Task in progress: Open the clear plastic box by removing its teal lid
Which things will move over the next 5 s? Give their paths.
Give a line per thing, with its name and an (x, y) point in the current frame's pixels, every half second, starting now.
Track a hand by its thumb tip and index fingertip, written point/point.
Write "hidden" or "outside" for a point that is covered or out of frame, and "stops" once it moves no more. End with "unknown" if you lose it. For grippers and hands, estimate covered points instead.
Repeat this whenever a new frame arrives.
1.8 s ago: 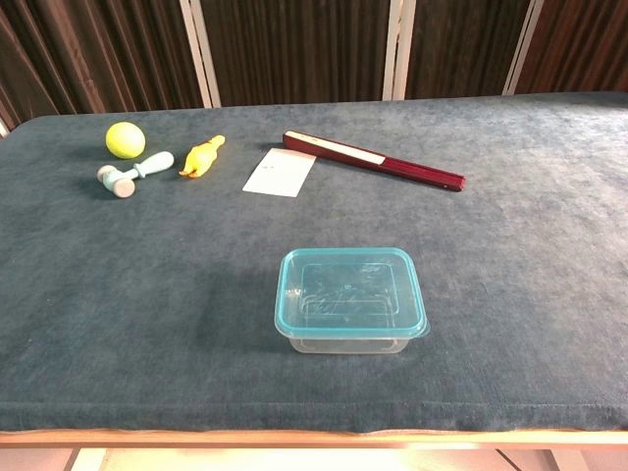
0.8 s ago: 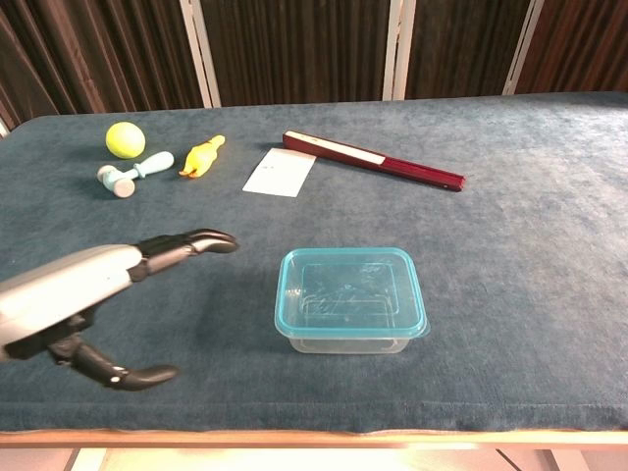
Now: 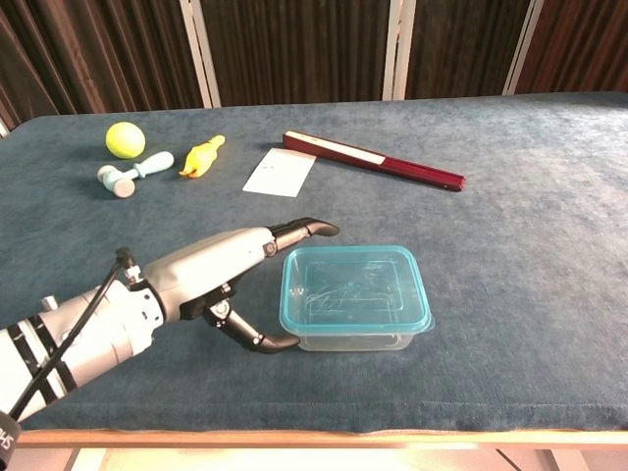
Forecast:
teal plastic lid: (354, 288) (361, 285) (363, 285) (361, 281) (367, 290) (376, 304) stops
clear plastic box: (354, 299) (361, 296) (363, 296) (361, 292) (367, 301) (375, 315) stops
left robot hand: (299, 339)/(339, 231) (311, 336)/(348, 230) (323, 342)/(361, 238) (330, 333)/(366, 241) (335, 342)/(371, 250) (340, 357)/(379, 262) stops
right robot hand: outside outside outside outside outside outside (525, 321)/(472, 238) (450, 351)/(427, 309) (444, 352)/(424, 311) (441, 353)/(421, 313) (437, 354)/(419, 315)

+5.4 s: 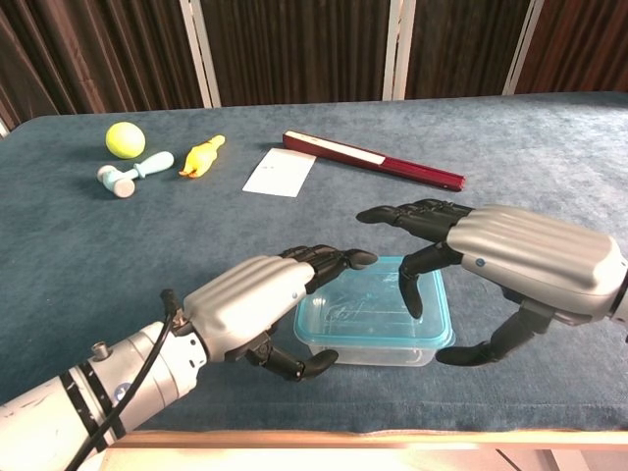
teal plastic lid: (374, 300) (373, 299) (371, 298) (370, 297) (371, 293) (374, 288) (374, 282) (372, 276) (375, 263) (379, 216) (494, 174)
clear plastic box: (373, 311) (372, 310) (371, 310) (370, 309) (372, 307) (375, 303) (377, 300) (376, 297) (377, 297) (381, 302) (382, 303)
left robot hand: (338, 353)/(377, 258) (336, 355)/(375, 260) (334, 356)/(375, 262) (332, 358)/(375, 264) (328, 357)/(371, 264) (322, 357)/(368, 264) (320, 358)/(366, 264) (316, 355)/(362, 262) (309, 327)/(354, 229) (262, 245)/(296, 135) (161, 219)/(187, 110)
right robot hand: (436, 355)/(417, 317) (434, 353)/(415, 312) (430, 348)/(411, 306) (426, 341)/(407, 297) (425, 325)/(408, 283) (422, 310)/(412, 272) (414, 288)/(411, 264) (409, 275)/(410, 262) (412, 263)/(416, 251) (413, 216)/(418, 203) (520, 176)/(525, 164)

